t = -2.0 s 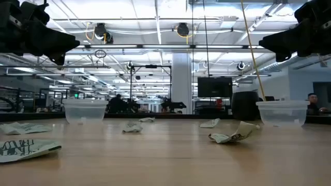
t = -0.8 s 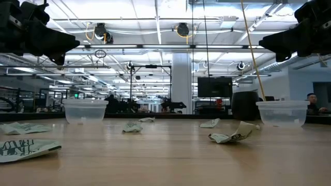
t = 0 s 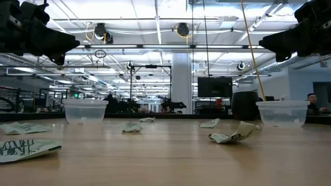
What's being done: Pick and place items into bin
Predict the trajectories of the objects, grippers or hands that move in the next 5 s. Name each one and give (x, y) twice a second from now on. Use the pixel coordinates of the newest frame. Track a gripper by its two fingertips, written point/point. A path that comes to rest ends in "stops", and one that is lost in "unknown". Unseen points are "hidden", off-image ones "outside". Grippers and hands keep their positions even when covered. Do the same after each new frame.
robot's left gripper: (79, 43)/(75, 39) (79, 43)/(75, 39) (79, 43)/(75, 39) (79, 43)/(75, 39) (79, 43)/(75, 39) (79, 39)/(75, 34) (79, 35)/(75, 31) (80, 30)/(76, 25) (81, 34)/(77, 28) (81, 32)/(78, 27) (83, 31)/(81, 25)
robot's right gripper: (265, 47)/(261, 49) (265, 47)/(261, 49) (265, 47)/(261, 49) (265, 47)/(261, 49) (265, 47)/(261, 49) (265, 47)/(261, 49) (265, 47)/(261, 49) (265, 47)/(261, 49) (264, 42)/(261, 45) (263, 16)/(261, 20) (240, 5)/(239, 8)

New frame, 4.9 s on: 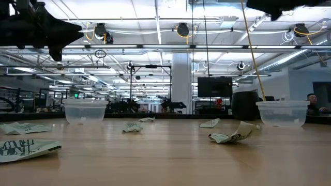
folded paper scrap: (210, 123) (210, 123) (210, 123) (210, 123) (205, 123) (200, 123) (197, 123) (196, 124) (209, 101) (232, 87) (253, 100)
robot's left gripper: (83, 33)/(81, 27) (90, 10)/(89, 5) (103, 20)/(103, 17) (104, 18)/(104, 15) (112, 17)/(112, 15) (115, 20)/(116, 17) (115, 21)/(116, 19) (115, 21)/(116, 19) (114, 22)/(116, 20) (113, 25)/(114, 23) (113, 26)/(114, 24)
robot's right gripper: outside/(245, 3) (214, 79)/(214, 80) (207, 104)/(207, 105) (212, 114)/(214, 115) (209, 122)/(210, 123) (208, 126)/(208, 126) (194, 103)/(194, 103) (191, 129)/(192, 128) (195, 104)/(195, 104) (249, 78)/(249, 78) (272, 101)/(272, 101)

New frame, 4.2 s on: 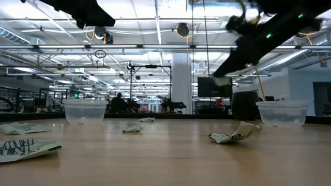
folded paper scrap: (221, 81) (242, 93) (263, 106) (284, 119) stops
clear plastic tub: (283, 114) (286, 113) (288, 113) (291, 113) (288, 113) stops
robot's left gripper: (114, 24)/(115, 22) (113, 26)/(114, 24) (113, 25)/(115, 23) (114, 24)/(115, 21) (115, 29)/(117, 26) (142, 77)/(144, 77) (153, 110)/(155, 111) (146, 118)/(149, 119) (148, 109)/(148, 109) (146, 97)/(147, 97) (143, 115)/(146, 116)
robot's right gripper: (216, 73)/(216, 73) (261, 87)/(261, 87) (276, 110)/(276, 110) (270, 107)/(270, 107) (239, 54)/(239, 56) (230, 25)/(230, 28) stops

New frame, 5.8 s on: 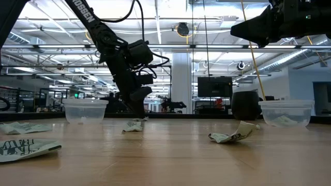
small paper scrap: (140, 119) (140, 119) (140, 119) (139, 104) (91, 78) (87, 108) (87, 119) stops
robot's left gripper: (142, 116)/(144, 117) (142, 116)/(143, 116) (139, 122)/(142, 124) (142, 105)/(142, 105) (95, 81)/(95, 81) (79, 98)/(80, 98) (95, 94)/(96, 94) (125, 77)/(125, 76) (135, 114)/(134, 114) (143, 106)/(141, 106) (143, 125)/(141, 125)
robot's right gripper: (231, 27)/(230, 30) (231, 27)/(230, 30) (231, 27)/(230, 30) (231, 27)/(230, 30) (231, 29)/(230, 32) (231, 29)/(230, 32) (233, 23)/(231, 27) (220, 18)/(217, 25) (216, 21)/(214, 27) stops

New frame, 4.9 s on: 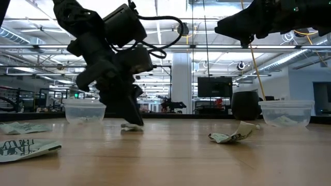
crumpled printed paper scrap: (132, 127) (132, 128) (130, 127) (139, 116) (118, 70) (90, 86) (82, 110) (82, 115) stops
robot's left gripper: (142, 125)/(140, 125) (148, 119)/(143, 120) (140, 116)/(135, 116) (143, 127)/(142, 128) (119, 68)/(119, 68) (92, 94)/(92, 94) (85, 110)/(85, 110) (85, 109)/(84, 110) (97, 91)/(96, 91) (111, 75)/(111, 76) (111, 75)/(111, 75)
robot's right gripper: (216, 22)/(214, 28) (216, 23)/(214, 28) (216, 24)/(214, 29) (217, 25)/(215, 30) (217, 26)/(215, 31) (217, 27)/(215, 32) (217, 28)/(215, 32) (217, 28)/(215, 32) (216, 23)/(213, 28) (305, 43)/(296, 57) outside

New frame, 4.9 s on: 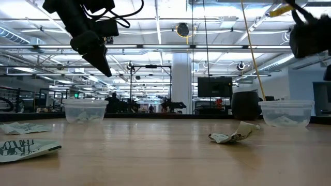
crumpled pale paper scrap: hidden hidden hidden (240, 66) (264, 87) (281, 108) (279, 115) stops
robot's left gripper: (111, 75)/(111, 76) (111, 75)/(111, 75) (111, 75)/(111, 76) (113, 75)/(112, 75) (115, 73)/(115, 73) (115, 73)/(115, 73) (115, 73)/(115, 73) (117, 72)/(117, 71) (74, 62)/(70, 59) (10, 99)/(8, 96) (21, 122)/(20, 115)
robot's right gripper: outside outside outside (247, 60)/(247, 60) (266, 90)/(266, 90) (277, 97)/(278, 97) (276, 99)/(277, 98) (227, 49)/(228, 51) (201, 44)/(200, 46) (196, 52)/(195, 54) (196, 52)/(195, 54)

